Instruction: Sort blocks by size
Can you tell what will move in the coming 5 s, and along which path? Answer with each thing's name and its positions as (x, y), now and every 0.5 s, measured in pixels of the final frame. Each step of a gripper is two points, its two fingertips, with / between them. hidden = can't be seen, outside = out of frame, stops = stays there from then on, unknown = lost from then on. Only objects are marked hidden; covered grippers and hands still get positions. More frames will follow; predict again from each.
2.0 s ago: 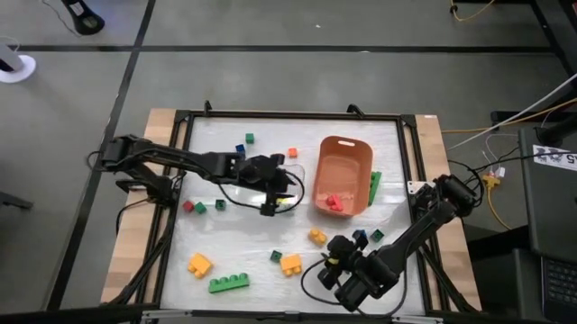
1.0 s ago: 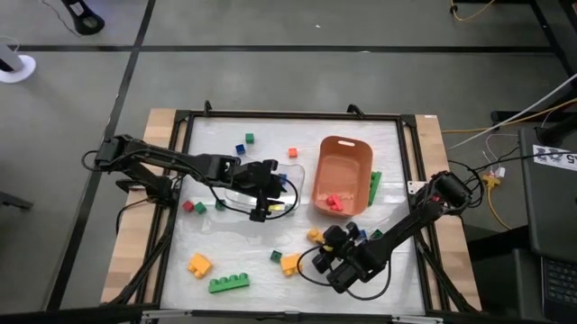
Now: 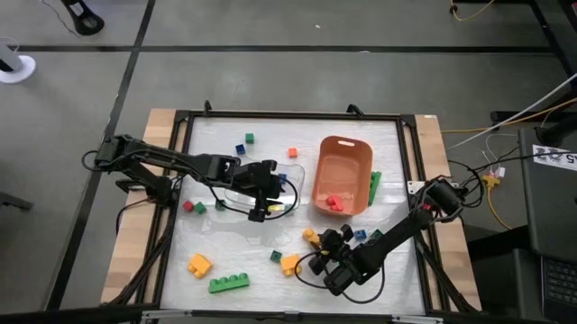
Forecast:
small yellow brick: (311, 238) (311, 238) (312, 235) (320, 210) (329, 184) hidden hidden hidden hidden hidden hidden
long green brick: (229, 283) (229, 283) (229, 283) (229, 283) (229, 283) (229, 283) (229, 283) (229, 283) (228, 276) (226, 265) (225, 261)
robot's left gripper: (284, 192)/(282, 202) (283, 192)/(281, 202) (269, 194)/(267, 204) (240, 204)/(238, 213) (229, 221)/(228, 230) (228, 267)/(224, 277) (233, 284)/(229, 293) (237, 280)/(233, 290) (237, 271)/(234, 281) (234, 254)/(231, 263) (231, 254)/(231, 255)
robot's right gripper: (312, 243)/(319, 236) (313, 243)/(318, 237) (311, 246)/(316, 240) (326, 209)/(331, 201) (333, 189)/(341, 178) (334, 184)/(342, 172) (323, 188)/(332, 176) stops

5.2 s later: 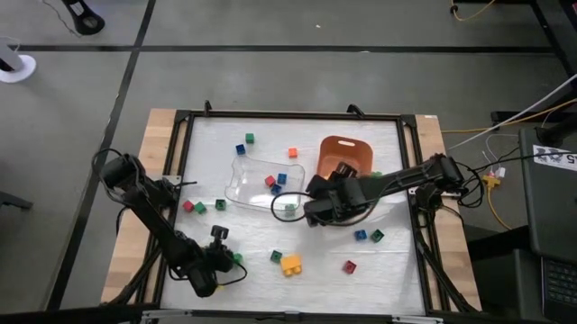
long green brick: (225, 261) (263, 255) (294, 219) (325, 184) (330, 192) (334, 201) stops
robot's left gripper: (232, 254)/(232, 255) (273, 245)/(273, 245) (317, 198)/(317, 198) (331, 175)/(332, 180) (330, 181)/(330, 190) (305, 194)/(303, 204) (265, 223)/(262, 233) (263, 239)/(260, 249) (282, 261)/(280, 271) (285, 267)/(283, 277) (286, 267)/(284, 277)
robot's right gripper: (320, 193)/(328, 180) (325, 217)/(330, 201) (336, 246)/(341, 229) (336, 252)/(341, 235) (330, 234)/(336, 219) (323, 233)/(328, 218) (302, 264)/(302, 248) (296, 260)/(295, 245) (295, 263)/(293, 249) (296, 268)/(294, 254) (296, 273)/(294, 259)

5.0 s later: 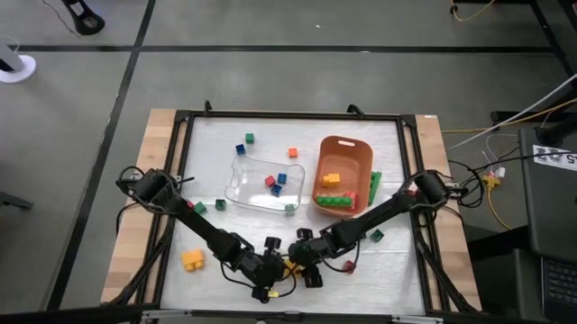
long green brick: (334, 201) (334, 201) (334, 201) (334, 201) hidden hidden hidden hidden hidden (334, 189) (334, 189)
large yellow brick: (292, 266) (288, 266) (281, 255) (298, 215) (319, 196) (328, 198) hidden hidden hidden hidden (342, 207)
large yellow brick: (192, 260) (192, 260) (192, 260) (192, 260) (192, 260) hidden (192, 260) (194, 258) (196, 261) (198, 269) (199, 273)
robot's left gripper: (286, 267)/(284, 277) (286, 267)/(283, 276) (272, 252)/(269, 262) (247, 234)/(245, 244) (228, 224)/(227, 234) (214, 230)/(213, 240) (194, 247)/(194, 257) (192, 246)/(194, 254) (195, 250)/(197, 258) (198, 261)/(200, 269) (202, 264)/(202, 274)
robot's right gripper: (296, 273)/(294, 259) (294, 270)/(293, 265) (291, 259)/(291, 258) (303, 223)/(303, 223) (323, 202)/(323, 201) (336, 200)/(336, 197) (338, 201)/(340, 192) (334, 202)/(336, 192) (311, 211)/(313, 201) (278, 245)/(278, 234) (256, 275)/(255, 264)

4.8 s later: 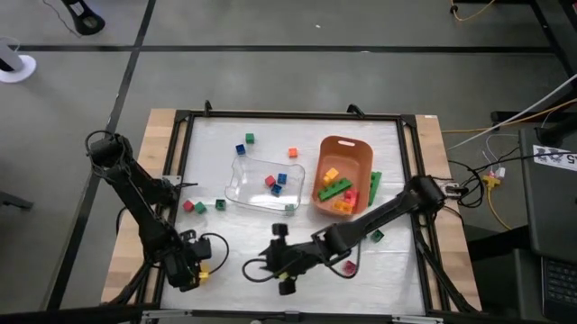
large yellow brick: (199, 273) (200, 273) (200, 273) (200, 274) (205, 270) (216, 260) (228, 250) stops
robot's left gripper: (201, 263)/(202, 272) (203, 266)/(202, 275) (204, 265)/(202, 275) (205, 268)/(203, 277) (205, 271)/(204, 272) (217, 260)/(216, 261) (232, 238)/(232, 239) (231, 236)/(230, 247) (227, 241)/(226, 253) stops

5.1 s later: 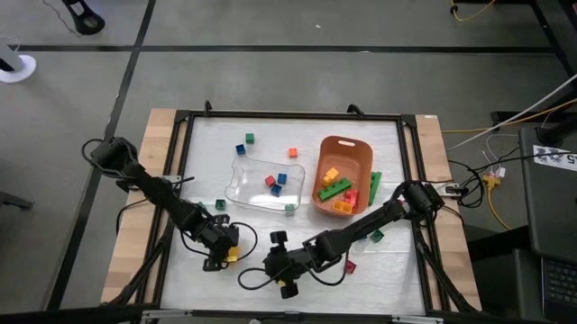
large yellow brick: (229, 253) (243, 257) (248, 262) (248, 262) (248, 262) (248, 262) (248, 262) (248, 261) (251, 259) (253, 257) (270, 260)
robot's left gripper: (230, 246)/(228, 255) (240, 253)/(239, 259) (246, 257)/(245, 260) (245, 253)/(242, 265) (242, 249)/(242, 261) (243, 251)/(243, 263) (243, 252)/(243, 263) (243, 257)/(244, 268) (244, 262)/(243, 271) (247, 265)/(247, 266) (264, 269)/(264, 269)
robot's right gripper: (266, 274)/(264, 263) (284, 264)/(282, 254) (293, 255)/(291, 244) (281, 263)/(280, 252) (262, 286)/(259, 276) (257, 284)/(254, 274) (255, 277)/(253, 267) (255, 274)/(253, 264) (253, 268)/(252, 258) (258, 268)/(257, 257) (290, 261)/(289, 250)

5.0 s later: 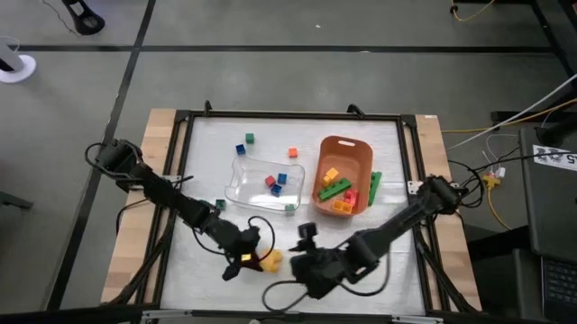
large yellow brick: (270, 260) (306, 206) (324, 189) (326, 200) stops
dark red cube: hidden hidden hidden hidden hidden hidden hidden (301, 237) (274, 198) hidden hidden
robot's left gripper: (264, 269)/(264, 269) (304, 205)/(304, 206) (327, 189)/(326, 192) (322, 187)/(322, 197) (307, 205)/(305, 214) (301, 213)/(299, 221) (272, 249)/(267, 257) (255, 260)/(250, 268) (249, 261)/(245, 270) (254, 211)/(253, 217) (270, 184)/(270, 187)
robot's right gripper: (290, 261)/(289, 250) (324, 255)/(325, 244) (339, 253)/(342, 243) (342, 266)/(348, 257) (346, 273)/(352, 265) (345, 272)/(351, 265) (336, 267)/(339, 263) (293, 243)/(295, 238) (272, 202)/(274, 193) (270, 197)/(273, 184) (269, 197)/(271, 184)

